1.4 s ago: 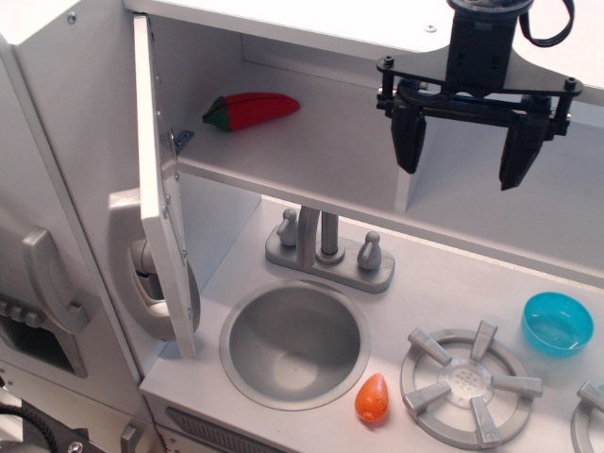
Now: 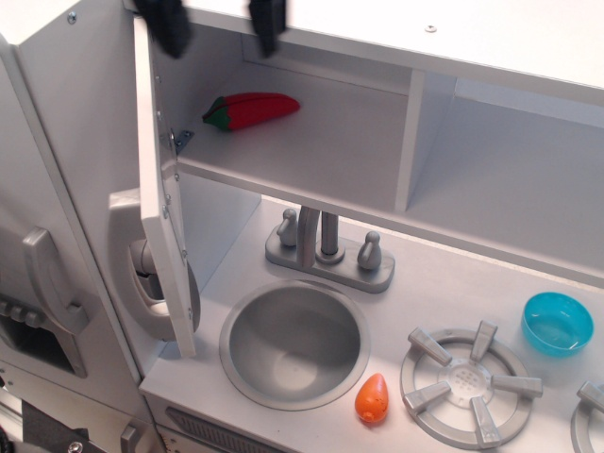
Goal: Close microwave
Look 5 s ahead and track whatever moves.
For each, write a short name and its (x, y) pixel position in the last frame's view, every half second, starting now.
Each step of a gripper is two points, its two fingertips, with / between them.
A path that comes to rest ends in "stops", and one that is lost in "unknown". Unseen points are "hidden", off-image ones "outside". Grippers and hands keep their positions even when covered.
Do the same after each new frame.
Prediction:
white microwave door: (162, 179) (162, 179) (162, 179) (189, 173) (232, 162) (246, 153) (254, 148) (259, 145) (276, 128) (280, 117) (281, 115)
black robot gripper: (177, 57)/(267, 56) (120, 76)/(206, 80) (99, 108)/(182, 113) (145, 129)/(229, 129) (200, 130)/(287, 126) (162, 128)/(247, 131) (109, 130)/(193, 141) (169, 157)/(247, 169) (223, 145)/(293, 152) (242, 132)/(311, 135) (173, 165)/(249, 179)

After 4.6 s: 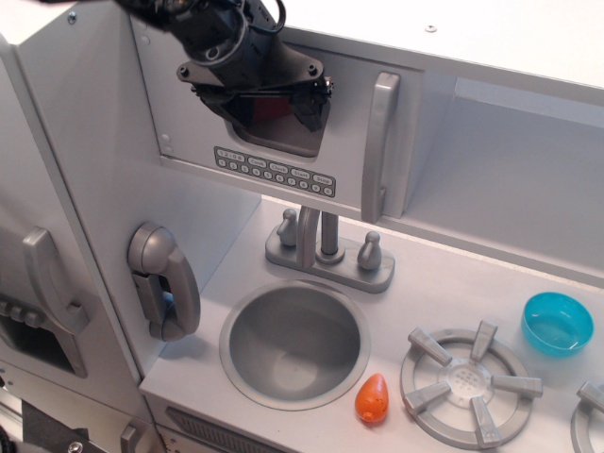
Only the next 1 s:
black robot gripper: (245, 129)/(314, 131) (155, 174)/(232, 191) (95, 186)/(172, 205)

